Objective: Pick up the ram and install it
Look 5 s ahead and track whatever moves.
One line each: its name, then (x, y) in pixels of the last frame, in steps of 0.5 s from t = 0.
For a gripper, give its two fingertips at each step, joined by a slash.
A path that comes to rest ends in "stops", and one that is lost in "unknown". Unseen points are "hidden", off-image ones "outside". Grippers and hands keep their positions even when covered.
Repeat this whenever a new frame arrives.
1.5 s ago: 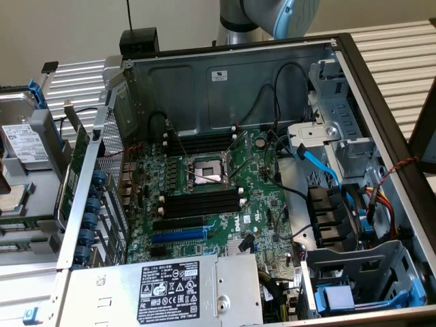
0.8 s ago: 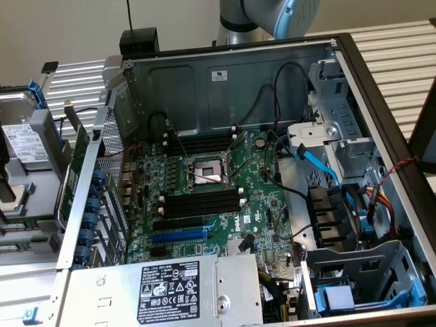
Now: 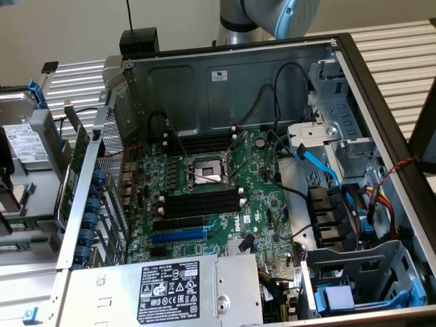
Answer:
green RAM stick: (10, 246) (10, 246) (10, 246) (10, 246) (10, 246) (10, 246) (10, 246) (10, 246) (8, 244) (6, 240) (4, 236)
black two-finger gripper: (10, 234)/(17, 211) (12, 237)/(19, 215) (15, 241)/(21, 219) (18, 245)/(23, 223) (20, 249)/(25, 228) (21, 247)/(25, 231) (22, 245)/(24, 234) (22, 244)/(24, 238) (21, 241)/(22, 237) (18, 237)/(19, 233) (14, 233)/(16, 229)

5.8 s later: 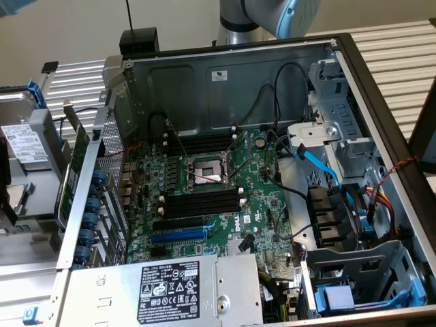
green RAM stick: (1, 230) hidden hidden hidden hidden hidden hidden (0, 123) (4, 118) (11, 110) (18, 102)

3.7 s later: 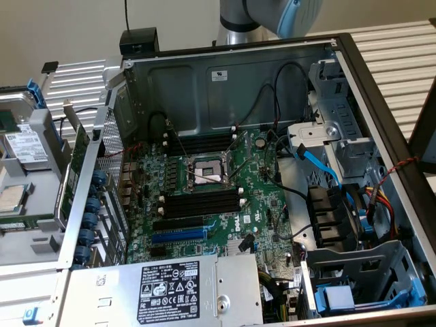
green RAM stick: (0, 123) (7, 115) (14, 107) (20, 99) (27, 92) (40, 87) (57, 85) (75, 82) (91, 79) (108, 77) (126, 75)
black two-finger gripper: outside outside outside outside (41, 82)/(42, 78) (52, 80)/(53, 76) (70, 77)/(71, 73) (89, 74)/(90, 70) (106, 72)/(107, 67) (124, 69)/(124, 65) (142, 67)/(143, 63)

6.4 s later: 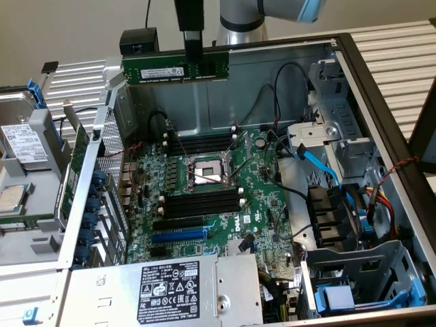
green RAM stick: (176, 68) (188, 66) (198, 65) (204, 64) (207, 64) (208, 65) (207, 64) (207, 62) (201, 65) (198, 72) (197, 81)
black two-finger gripper: (194, 62)/(194, 58) (207, 59)/(207, 55) (216, 58)/(216, 53) (223, 57)/(223, 53) (225, 57)/(225, 52) (225, 58)/(225, 54) (225, 58)/(225, 54) (224, 56)/(224, 52) (217, 58)/(217, 54) (214, 66)/(214, 62) (213, 75)/(213, 71)

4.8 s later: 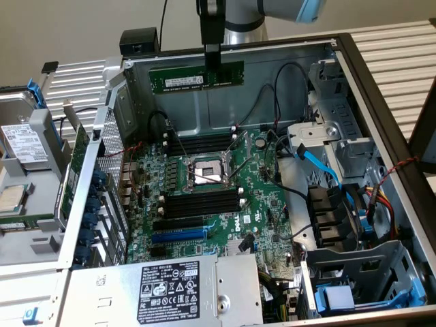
green RAM stick: (197, 77) (196, 86) (195, 93) (195, 98) (194, 104) (194, 111) (193, 118) (193, 125) (192, 129) (193, 133) (193, 136)
black two-finger gripper: (213, 71)/(213, 67) (212, 80)/(212, 76) (212, 88)/(212, 84) (211, 93)/(211, 89) (210, 99)/(210, 95) (209, 106)/(209, 102) (209, 113)/(209, 109) (208, 120)/(208, 116) (208, 125)/(208, 121) (208, 128)/(208, 124) (208, 131)/(208, 127)

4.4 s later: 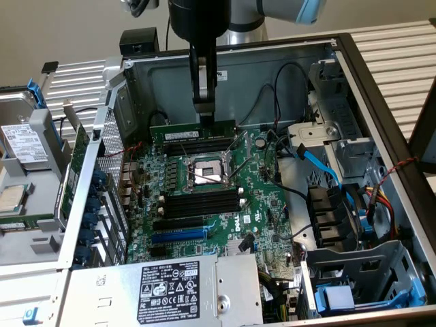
green RAM stick: (193, 132) (193, 135) (193, 139) (194, 144) (195, 148) (196, 154) (196, 159) (197, 163) (197, 166) (198, 170) (198, 174)
black two-finger gripper: (208, 127)/(208, 123) (208, 130)/(208, 126) (208, 134)/(208, 130) (209, 139)/(209, 135) (210, 144)/(210, 139) (211, 149)/(211, 145) (211, 154)/(211, 150) (212, 158)/(212, 154) (212, 162)/(212, 158) (212, 166)/(212, 162) (213, 170)/(213, 166)

